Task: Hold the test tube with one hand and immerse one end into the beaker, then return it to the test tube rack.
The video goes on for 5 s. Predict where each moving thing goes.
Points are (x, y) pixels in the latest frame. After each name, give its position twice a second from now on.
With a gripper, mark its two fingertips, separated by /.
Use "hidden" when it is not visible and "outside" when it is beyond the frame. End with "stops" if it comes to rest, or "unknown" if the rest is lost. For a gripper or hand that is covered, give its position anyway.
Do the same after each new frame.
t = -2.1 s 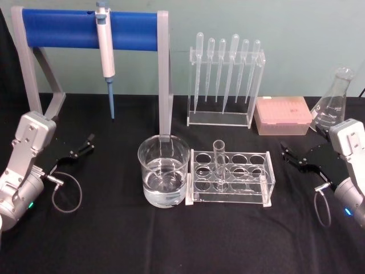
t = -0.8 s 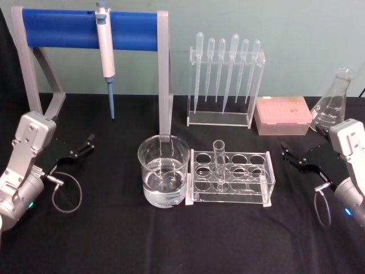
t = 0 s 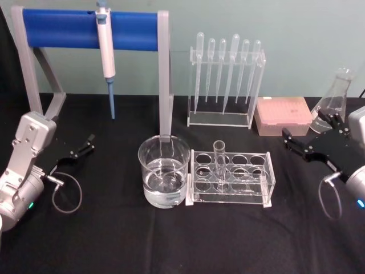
glass test tube: (220, 166) (220, 166) (220, 166) (220, 166) (220, 166) (220, 166) (220, 166) (220, 167) (222, 163) (228, 148) (233, 133)
robot's right gripper: (285, 134)/(319, 115) (278, 143)/(308, 116) (257, 187)/(272, 148) (230, 191)/(242, 152) (212, 183)/(225, 145) (211, 181)/(224, 145) (212, 174)/(221, 151) (216, 166)/(220, 157) (219, 163)/(222, 154) (226, 143)/(230, 135) (232, 126)/(236, 118)

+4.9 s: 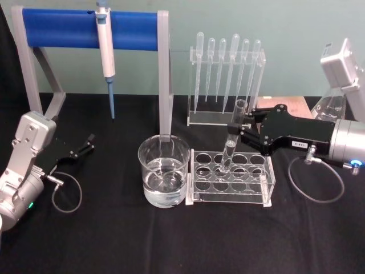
glass test tube: (233, 136) (233, 118) (235, 111) (235, 108) stops
robot's right gripper: (231, 130)/(235, 122) (232, 111)/(236, 102) (233, 100)/(238, 91) stops

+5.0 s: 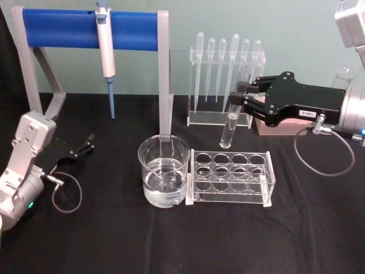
glass test tube: (235, 107) (235, 107) (235, 107) (235, 107) (235, 107) (235, 107) (235, 107) (232, 106) (222, 102) (213, 98) (198, 98)
robot's right gripper: (234, 100)/(239, 92) (234, 100)/(239, 92) (234, 100)/(239, 92) (234, 100)/(239, 92) (234, 100)/(239, 92) (234, 100)/(239, 92) (234, 100)/(239, 92) (234, 100)/(239, 92) (234, 100)/(239, 92) (231, 96)/(236, 88) (192, 87)/(196, 78)

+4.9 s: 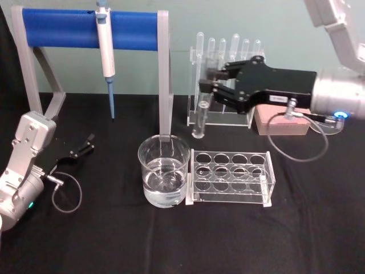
glass test tube: (205, 95) (178, 106) (171, 119) (170, 133) (169, 147) (169, 154) (168, 156) stops
robot's right gripper: (205, 88)/(210, 80) (172, 96)/(177, 87) (164, 122)/(168, 114) (165, 134)/(169, 126) (166, 139)/(170, 131) (165, 147)/(170, 140) (165, 151)/(169, 143) stops

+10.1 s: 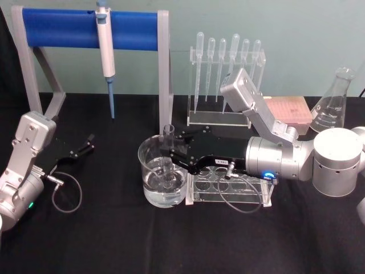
glass test tube: (168, 157) (168, 157) (168, 157) (168, 157) (168, 141) (173, 124) (198, 96) (238, 105) (242, 125) (237, 136) (233, 140)
robot's right gripper: (165, 152)/(169, 144) (165, 152)/(169, 144) (165, 152)/(169, 144) (165, 152)/(169, 144) (164, 146)/(168, 138) (166, 117)/(170, 107) (189, 85)/(194, 75) (241, 96)/(246, 87) (244, 119)/(249, 110) (236, 132)/(241, 124) (232, 133)/(237, 125)

